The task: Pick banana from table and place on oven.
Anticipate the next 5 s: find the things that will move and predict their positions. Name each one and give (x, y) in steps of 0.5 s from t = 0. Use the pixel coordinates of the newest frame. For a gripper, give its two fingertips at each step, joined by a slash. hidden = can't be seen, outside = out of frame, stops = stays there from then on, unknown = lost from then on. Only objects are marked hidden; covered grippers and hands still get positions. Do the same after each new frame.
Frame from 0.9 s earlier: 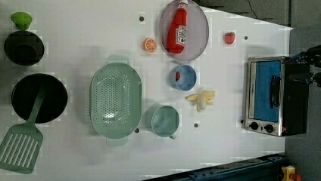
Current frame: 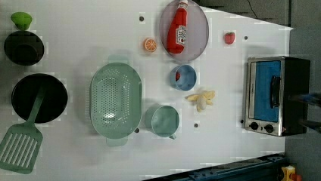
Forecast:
peeled toy banana: (202, 99) (202, 99) (202, 99) (202, 99) (202, 97) (202, 94) (248, 89) (297, 87) (310, 98) (308, 108) (305, 106)
robot gripper: (288, 99)/(299, 122) (237, 99)/(249, 118) (209, 93)/(220, 110) (199, 88)/(210, 104) (199, 90)/(208, 101) (200, 92)/(206, 99) (247, 86)/(251, 90) (296, 83)/(300, 86) (309, 94)/(312, 97) (306, 102)/(309, 105) (305, 88)/(319, 110)

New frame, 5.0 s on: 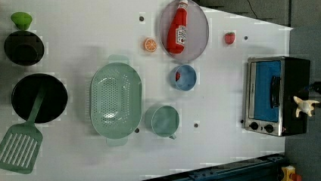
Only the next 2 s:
robot gripper: (305, 89)/(319, 111) (307, 77)/(319, 99) (307, 76)/(319, 101) (303, 84)/(316, 108) (299, 94)/(312, 116)

